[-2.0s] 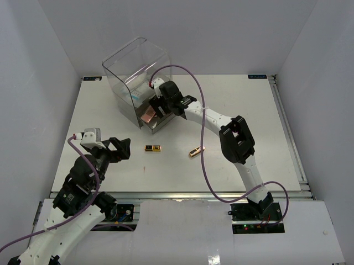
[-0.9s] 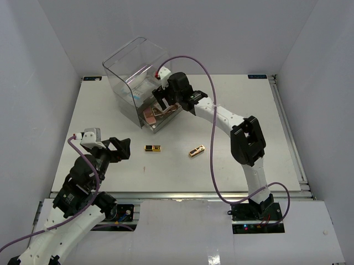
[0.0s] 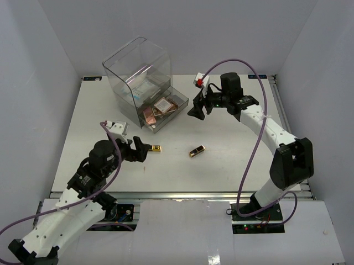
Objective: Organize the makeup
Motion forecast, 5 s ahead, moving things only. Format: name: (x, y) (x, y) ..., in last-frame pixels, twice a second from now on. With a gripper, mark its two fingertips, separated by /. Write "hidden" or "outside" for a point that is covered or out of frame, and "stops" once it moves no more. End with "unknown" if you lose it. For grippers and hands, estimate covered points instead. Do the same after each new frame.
clear drawer with makeup palettes: (162, 109) (160, 108) (158, 106) (155, 104) (152, 101) (148, 98) stops
robot's left gripper: (133, 140)/(149, 145) (170, 141)/(178, 146) (176, 126)/(182, 131) (166, 106)/(179, 115) (159, 101)/(172, 110) (162, 102)/(175, 110) (151, 113)/(167, 122) (128, 129)/(146, 134) (119, 127)/(138, 130) stops
robot's right gripper: (187, 113)/(193, 101) (214, 119)/(218, 113) (218, 120)/(222, 114) (218, 120)/(222, 115) (218, 120)/(222, 115) (218, 120)/(222, 115) (197, 127)/(203, 117) (166, 111)/(173, 109) (155, 109)/(160, 112) (156, 109)/(158, 111) (156, 108)/(158, 110)

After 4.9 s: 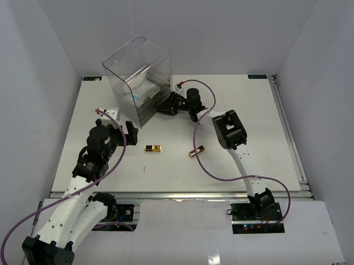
clear plastic drawer: (148, 103) (148, 103) (148, 103) (159, 111) (162, 113) stops
black and gold lipstick: (153, 149) (153, 149) (153, 149) (153, 149) (153, 149) (153, 149) (153, 149) (153, 149) (153, 151) (160, 147) hidden
robot's left gripper: (118, 127)/(136, 129) (117, 127)/(136, 129) (117, 127)/(136, 128) (120, 127)/(138, 129) (131, 130)/(147, 134) (144, 145)/(157, 140) (141, 161)/(155, 149) (146, 157)/(154, 143) (150, 151)/(152, 147) (156, 149)/(160, 147) (165, 121)/(169, 124)
robot's right gripper: (156, 108)/(158, 110) (156, 106)/(157, 108) (157, 107)/(158, 107) (173, 116)/(173, 117) (177, 116)/(181, 119) (196, 124)/(203, 110) (206, 143)/(209, 125) (208, 144)/(211, 126) (209, 143)/(212, 125) stops

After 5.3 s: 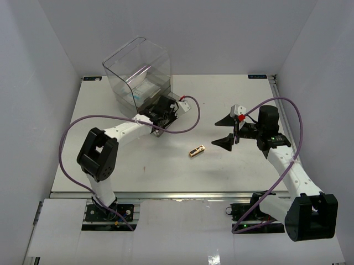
black and rose-gold lipstick: (196, 151) (196, 151) (196, 151) (184, 143) (171, 133) (159, 124) hidden hidden hidden hidden hidden
robot's left gripper: (162, 117)/(165, 120) (160, 106)/(170, 117) (158, 116)/(170, 126) (142, 131)/(157, 141) (136, 128)/(152, 137) (129, 126)/(146, 134) (127, 125)/(145, 133) (137, 128)/(153, 138) (166, 126)/(168, 126) (160, 120)/(160, 120) (161, 121)/(161, 121)
robot's right gripper: (211, 141)/(215, 124) (211, 148)/(213, 130) (205, 173)/(197, 156) (197, 162)/(191, 146) (194, 149)/(192, 144) (168, 118)/(168, 114) (163, 116)/(160, 103) (178, 112)/(180, 98) (204, 129)/(205, 124) (208, 125)/(210, 120) (210, 125)/(212, 120)

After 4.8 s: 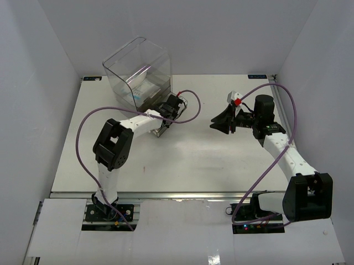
clear plastic drawer: (162, 113) (162, 113) (162, 113) (162, 113) (162, 113) (162, 113) (162, 113) (152, 105) (147, 102) stops
robot's left gripper: (161, 120)/(161, 120) (158, 113)/(165, 119) (161, 113)/(163, 115) (163, 115)/(163, 115) (164, 115)/(164, 115) (179, 114)/(179, 114) (176, 128)/(176, 128) (160, 111)/(171, 117) (156, 110)/(168, 117) (170, 117)/(183, 127) (147, 128)/(161, 141)
robot's right gripper: (210, 125)/(211, 120) (210, 125)/(212, 120) (210, 126)/(211, 121) (210, 126)/(211, 121) (210, 126)/(211, 121) (211, 126)/(212, 121) (214, 124)/(215, 119) (214, 124)/(215, 119) (214, 124)/(215, 119) (219, 130)/(226, 116) (229, 130)/(240, 120)

